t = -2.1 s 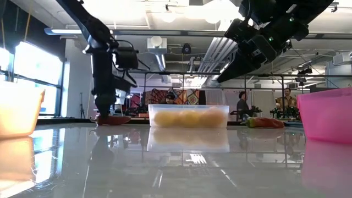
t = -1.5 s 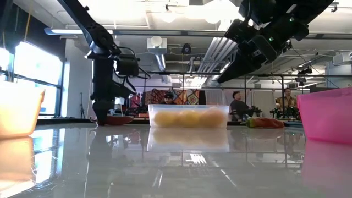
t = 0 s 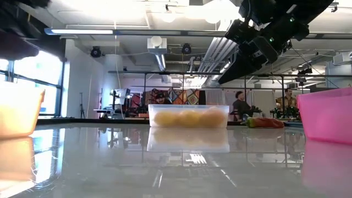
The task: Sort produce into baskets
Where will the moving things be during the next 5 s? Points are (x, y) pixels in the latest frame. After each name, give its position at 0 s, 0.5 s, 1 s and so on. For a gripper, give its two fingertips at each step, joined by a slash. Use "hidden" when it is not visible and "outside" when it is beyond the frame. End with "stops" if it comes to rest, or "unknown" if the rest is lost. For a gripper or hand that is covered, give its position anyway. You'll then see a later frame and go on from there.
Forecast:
red chili pepper with green top: (265, 123) (265, 123) (265, 123) (265, 123) (265, 123) (265, 123) (265, 123) (265, 123) (266, 123) (268, 122) (258, 107)
robot's left gripper: outside outside outside outside outside (99, 71)/(99, 71) (112, 72)/(112, 72) (133, 57)/(133, 57) (136, 65)/(136, 65) (134, 68)/(134, 68) (137, 70)/(137, 70)
robot's right gripper: (219, 83)/(219, 83) (219, 83)/(219, 83) (218, 83)/(218, 83) (218, 83)/(218, 83) (213, 77)/(213, 77) (220, 81)/(220, 81) (235, 87)/(235, 87) (246, 99)/(246, 98) (249, 116)/(247, 111) (260, 127)/(256, 123) (250, 114)/(249, 113)

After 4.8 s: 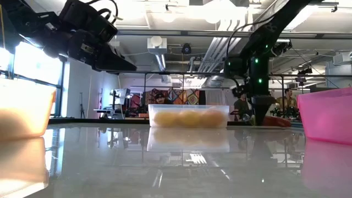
red chili pepper with green top: (270, 122) (240, 86) (215, 50) (209, 18) (208, 15) (205, 18) (202, 21) (178, 33) (96, 49) hidden hidden
robot's left gripper: (135, 68)/(135, 68) (137, 70)/(137, 70) (147, 46)/(144, 43) (176, 26)/(177, 23) (199, 21)/(203, 18) (210, 18)/(215, 15) (211, 19)/(213, 19) (183, 44)/(183, 44) (97, 57)/(90, 55) outside outside
robot's right gripper: (259, 125)/(257, 122) (227, 86)/(227, 87) (212, 31)/(212, 35) outside outside outside outside outside/(212, 4) outside/(212, 11) (211, 5)/(212, 14) (210, 10)/(211, 19)

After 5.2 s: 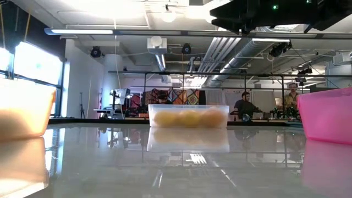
robot's left gripper: outside outside outside outside (115, 54)/(115, 54) (150, 41)/(150, 41) (148, 50)/(148, 50) (149, 49)/(149, 49) (142, 46)/(142, 46) (114, 40)/(114, 40) (102, 46)/(102, 46)
robot's right gripper: (209, 14)/(211, 22) (209, 14)/(211, 22) (209, 14)/(211, 22) (210, 26)/(211, 30) (224, 41)/(224, 41) (237, 56)/(237, 56) (259, 55)/(259, 55) (272, 57)/(272, 57) (270, 61)/(270, 61) stops

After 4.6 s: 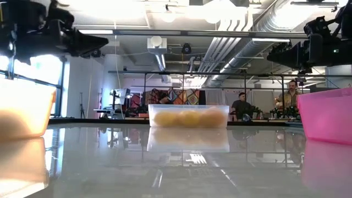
robot's left gripper: (110, 41)/(110, 41) (101, 42)/(101, 42) (91, 40)/(91, 40) (94, 46)/(94, 46) (96, 56)/(96, 56) stops

